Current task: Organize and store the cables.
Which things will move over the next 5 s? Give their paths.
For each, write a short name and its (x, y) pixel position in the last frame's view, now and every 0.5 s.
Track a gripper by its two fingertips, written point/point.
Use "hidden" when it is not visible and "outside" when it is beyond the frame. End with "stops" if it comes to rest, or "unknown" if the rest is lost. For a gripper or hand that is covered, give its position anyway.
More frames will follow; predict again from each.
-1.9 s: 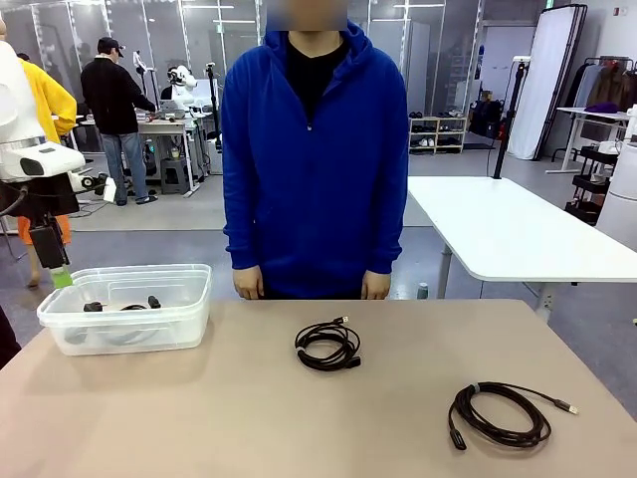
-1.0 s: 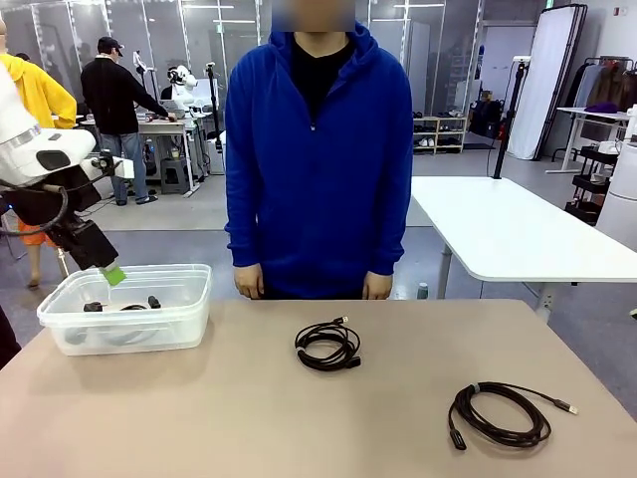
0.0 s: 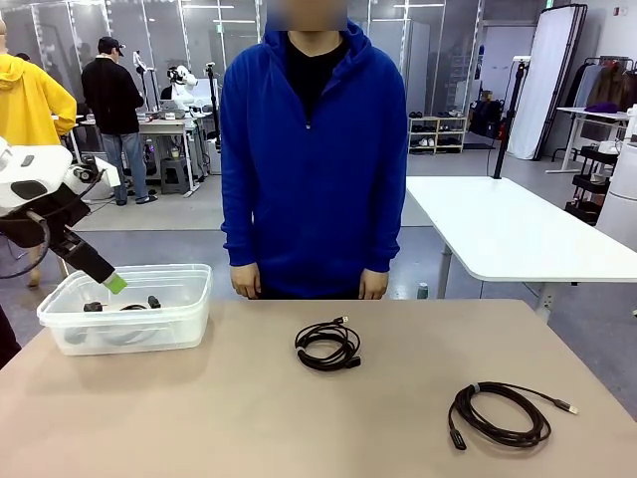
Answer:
robot's left gripper: (119, 288)/(95, 266) (80, 283)/(72, 261) (140, 303)/(131, 282) (226, 292)/(203, 274) (278, 296)/(252, 278) (272, 288)/(245, 270) (295, 321)/(258, 306) (306, 327)/(263, 314) (318, 324)/(275, 311) (325, 315)/(285, 302) (326, 317)/(288, 303)

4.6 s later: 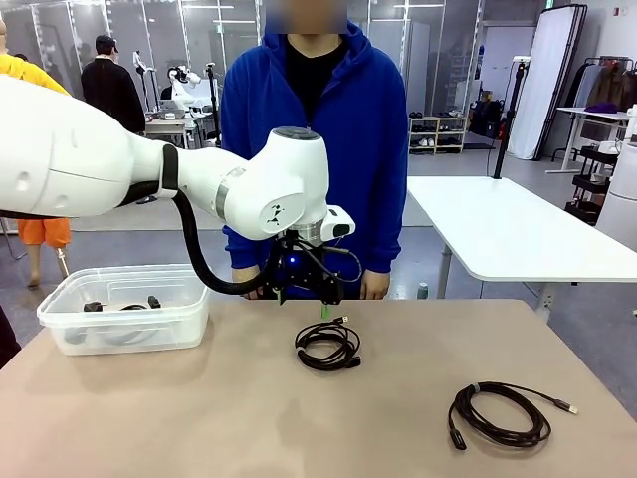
robot's left gripper: (325, 315)/(285, 302) (326, 320)/(289, 306) (331, 333)/(296, 319) (331, 334)/(296, 320) (330, 335)/(296, 321) (323, 332)/(285, 330) (328, 332)/(290, 336) (328, 335)/(290, 338) (320, 343)/(283, 346) (304, 349)/(293, 350) (305, 353)/(295, 354)

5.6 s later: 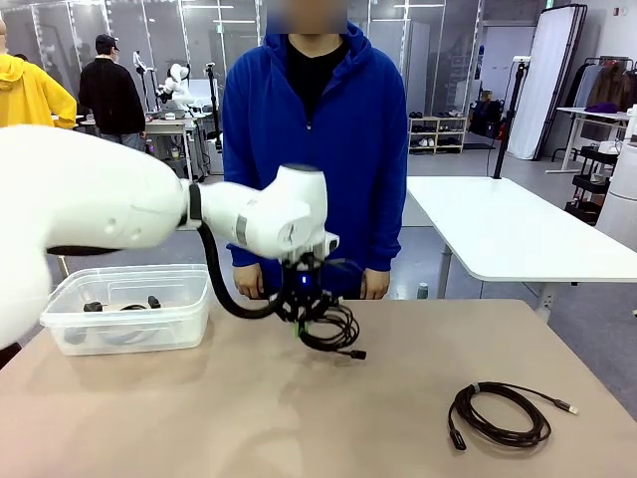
small coiled black cable: (330, 328) (317, 287) (317, 289) (264, 264) (190, 261) (149, 277) (151, 289) (159, 305) stops
robot's left gripper: (305, 338)/(298, 338) (291, 287)/(284, 287) (290, 289)/(283, 288) (255, 259)/(248, 258) (155, 254)/(149, 252) (123, 279)/(116, 278) (129, 290)/(123, 290) (136, 299)/(120, 299) (142, 291)/(112, 290) stops

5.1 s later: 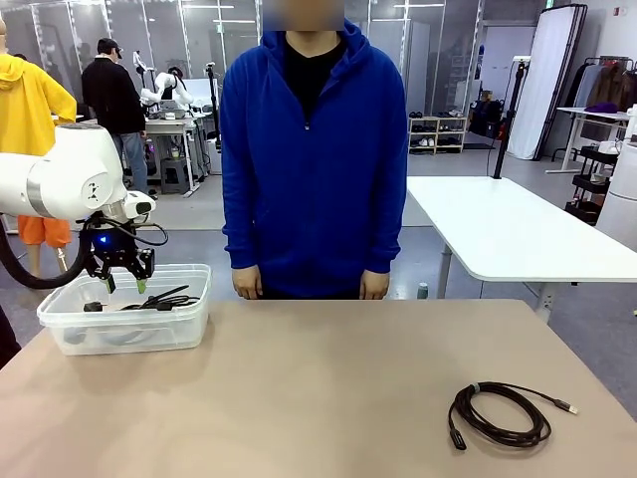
robot's left gripper: (142, 291)/(114, 290) (150, 264)/(114, 260) (160, 263)/(123, 257) (150, 277)/(109, 269) (152, 279)/(111, 272) (153, 278)/(113, 270) (107, 282)/(77, 265) (16, 298)/(2, 270) outside outside outside
robot's right gripper: outside outside outside outside outside outside (573, 296)/(623, 347) (520, 292)/(569, 330) (509, 298)/(556, 333) (501, 313)/(548, 346) (451, 352)/(489, 381)

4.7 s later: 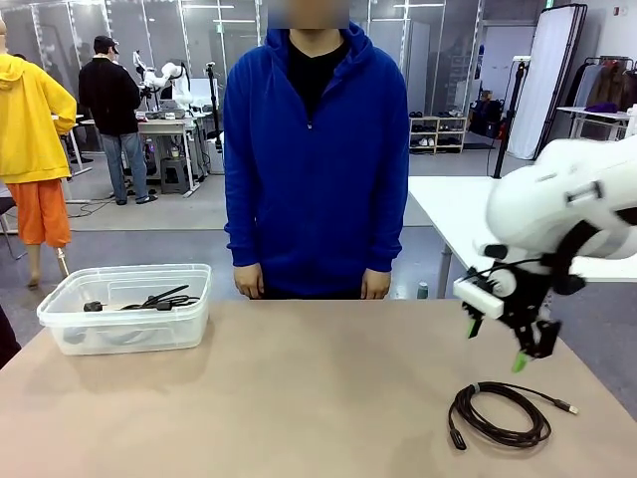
large coiled black cable: (505, 414) (505, 414) (505, 414) (505, 414) (505, 414) (509, 406) (515, 391) (522, 376) (484, 369) (415, 368) (347, 366)
robot's right gripper: (477, 335)/(520, 366) (452, 355)/(488, 384) (457, 363)/(491, 392) (454, 369)/(486, 399) (462, 383)/(479, 400) (466, 384)/(477, 395) (469, 383)/(473, 387) (485, 349)/(490, 353) (464, 337)/(469, 341) (385, 327)/(388, 331) (328, 329)/(330, 333)

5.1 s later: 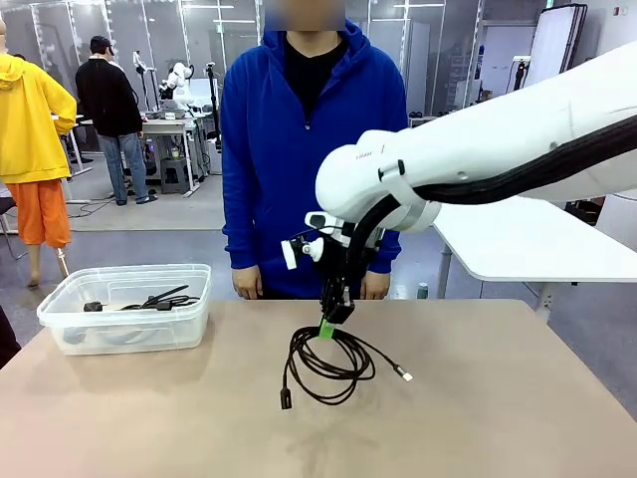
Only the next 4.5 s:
large coiled black cable: (333, 365) (329, 391) (325, 402) stops
robot's left gripper: outside outside outside outside outside outside outside (88, 313)/(91, 277) (219, 339)/(217, 306) (250, 344)/(245, 309)
robot's right gripper: (323, 332)/(325, 336) (320, 361)/(321, 365) (318, 348)/(321, 372) (318, 347)/(320, 368) (334, 330)/(336, 358) (411, 315)/(419, 344) (479, 304)/(491, 334) (541, 306)/(555, 337) (597, 321)/(617, 363) (607, 332)/(630, 377)

